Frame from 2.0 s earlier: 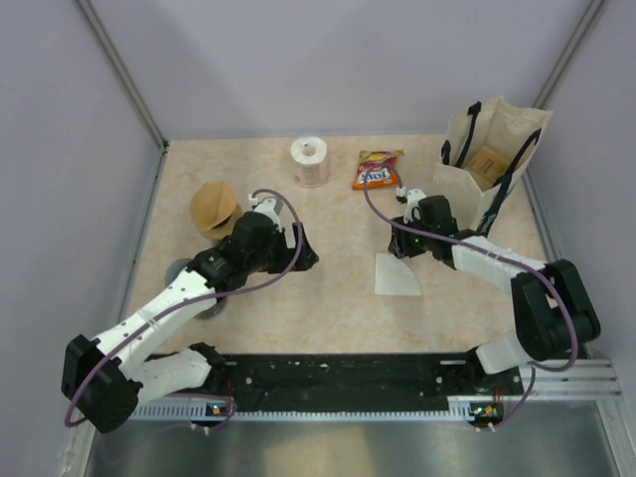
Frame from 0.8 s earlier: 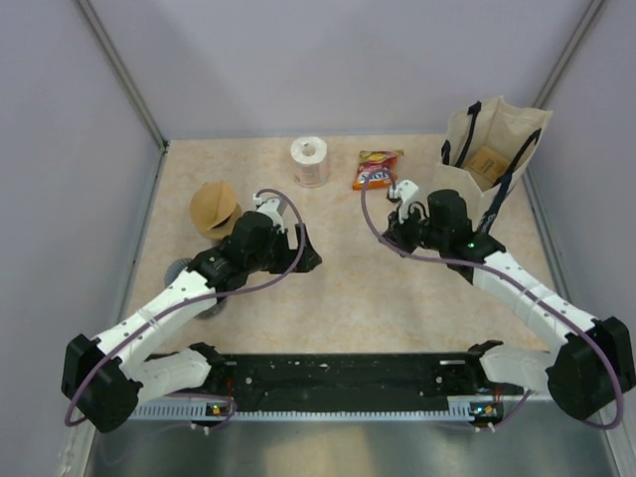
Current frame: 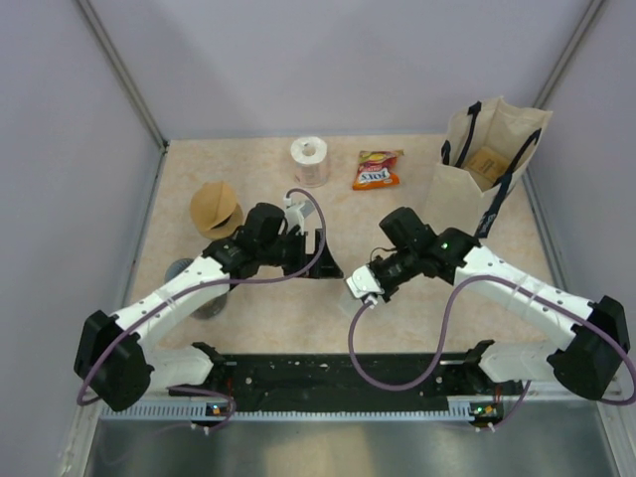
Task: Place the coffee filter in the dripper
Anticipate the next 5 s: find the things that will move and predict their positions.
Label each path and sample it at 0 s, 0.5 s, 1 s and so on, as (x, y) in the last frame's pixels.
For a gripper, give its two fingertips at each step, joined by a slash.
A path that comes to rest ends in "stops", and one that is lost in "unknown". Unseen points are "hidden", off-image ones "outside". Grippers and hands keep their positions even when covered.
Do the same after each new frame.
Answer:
white paper coffee filter: (355, 296) (351, 293) (359, 298) (368, 304) (372, 306) (372, 306) (372, 306) (374, 307) stops
robot's left gripper: (318, 273)/(342, 274) (327, 285)/(349, 286) (327, 295)/(349, 296) (329, 297)/(352, 297) (323, 290)/(347, 294) (344, 284)/(362, 290) (350, 292)/(360, 297) (354, 292)/(358, 294) (357, 296)/(357, 296) (361, 291)/(361, 291) (353, 291)/(360, 296)
robot's right gripper: (351, 295)/(351, 295) (349, 293)/(349, 292) (351, 294)/(350, 293) (350, 295)/(350, 294) (372, 281)/(396, 256) (396, 258)/(429, 253) (394, 259)/(427, 254) (393, 260)/(426, 254) (394, 261)/(427, 254) (389, 268)/(421, 262) (389, 271)/(420, 264)

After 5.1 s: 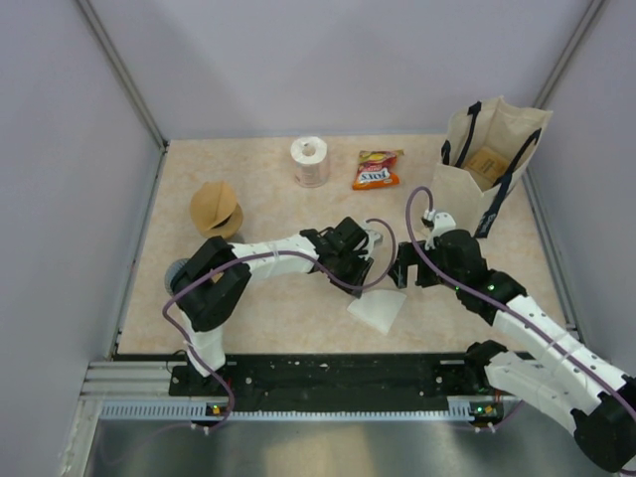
white paper coffee filter: (379, 309) (380, 310) (380, 309) (375, 305) (373, 308) (369, 313) (355, 309) (355, 315) (358, 314) (357, 315) (363, 322)
robot's left gripper: (354, 292)/(360, 296) (361, 296)/(362, 297) (362, 301)/(362, 301) (362, 288)/(362, 288) (369, 299)/(369, 299) (370, 308)/(370, 308) (364, 282)/(364, 282) (325, 291)/(335, 296) (324, 320)/(340, 322) (334, 310)/(347, 311) (336, 308)/(343, 309)
robot's right gripper: (389, 270)/(420, 264) (389, 270)/(421, 264) (393, 269)/(426, 263) (399, 264)/(433, 261) (387, 279)/(417, 278) (387, 301)/(413, 305) (393, 275)/(421, 278) (378, 286)/(405, 288) (363, 298)/(388, 302) (354, 300)/(374, 305) (356, 307)/(374, 306)

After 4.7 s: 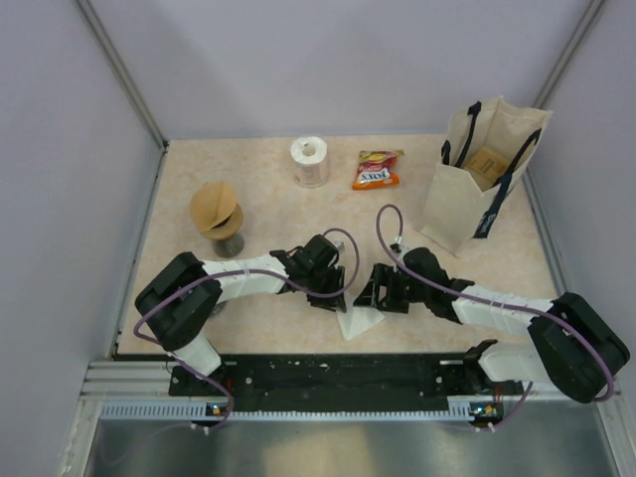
white paper coffee filter: (356, 315) (368, 326) (364, 330) (358, 331) (357, 308) (357, 273) (361, 279) (360, 285) (354, 291) (348, 295) (344, 295)
robot's left gripper: (336, 309)/(346, 310) (337, 308)/(343, 309) (339, 316)/(345, 316) (340, 319)/(346, 319) (328, 295)/(341, 296) (301, 263)/(328, 265) (313, 272)/(339, 276) (321, 277)/(346, 283) (316, 279)/(342, 285) (323, 278)/(345, 285) (327, 288)/(340, 292)
robot's right gripper: (354, 303)/(374, 307) (355, 311)/(372, 310) (353, 316)/(368, 317) (356, 322)/(358, 322) (355, 289)/(356, 289) (356, 272)/(356, 271) (351, 289)/(351, 289) (350, 290)/(349, 289) (349, 293)/(349, 293) stops

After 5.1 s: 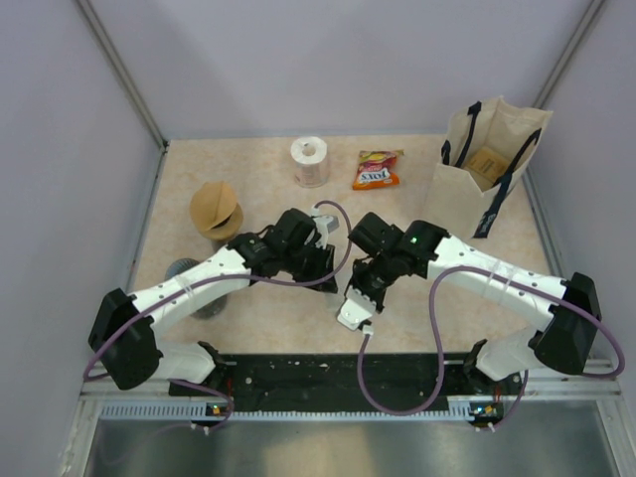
white paper coffee filter: (343, 295) (337, 279) (316, 259) (311, 232) (313, 224) (319, 222) (322, 226) (318, 230) (311, 232) (293, 232) (249, 235)
robot's left gripper: (330, 288)/(337, 290) (318, 277)/(318, 277) (302, 258)/(302, 258) (300, 232)/(300, 232) (303, 224)/(303, 224) (307, 225)/(307, 225) (304, 222)/(304, 222) (298, 223)/(298, 223) (289, 225)/(289, 225) (277, 229)/(277, 229) (229, 245)/(229, 245)
robot's right gripper: (347, 296)/(346, 296) (346, 295)/(346, 295) (340, 275)/(323, 239) (360, 214)/(396, 202) (328, 220)/(356, 217) (320, 227)/(344, 226) (321, 227)/(341, 226) (328, 232)/(346, 230) (326, 239)/(348, 230) (344, 228)/(374, 213) (359, 231)/(391, 219)

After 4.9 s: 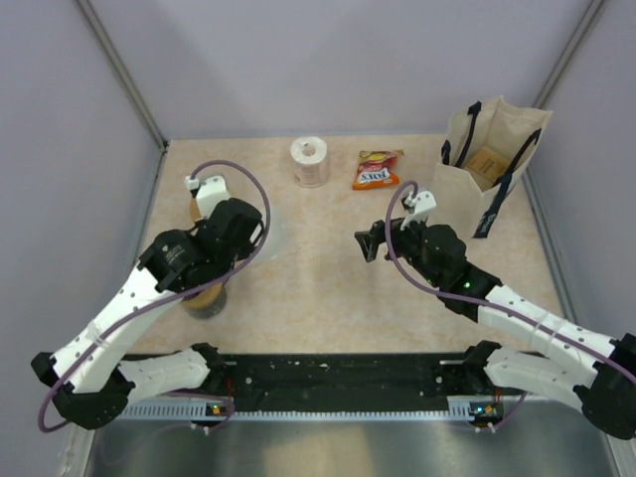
white paper coffee filter: (262, 236) (212, 233) (183, 237) (184, 245) (190, 258) (190, 272) (190, 275) (191, 277) (190, 280) (185, 281) (182, 280)
robot's left gripper: (241, 238)/(241, 238) (197, 244)/(197, 244) (169, 250)/(169, 250) (168, 261)/(168, 261) (177, 271)/(177, 271) (184, 280)/(184, 280) (173, 283)/(181, 275) (159, 276)/(173, 261) (186, 284)/(189, 282) (180, 287)/(184, 284) (178, 290)/(182, 286)

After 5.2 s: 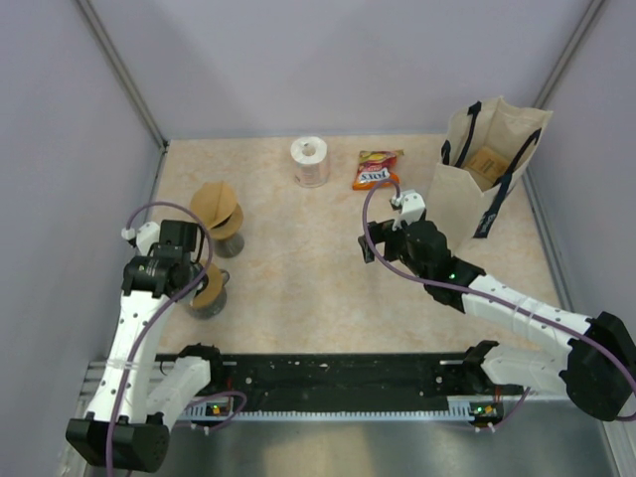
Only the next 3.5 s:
robot's left gripper: (182, 287)/(186, 283) (180, 292)/(183, 289) (187, 291)/(189, 289) (188, 289)/(190, 288) (193, 288)/(194, 287) (191, 288)/(194, 286) (182, 288)/(189, 282) (142, 278)/(176, 249)

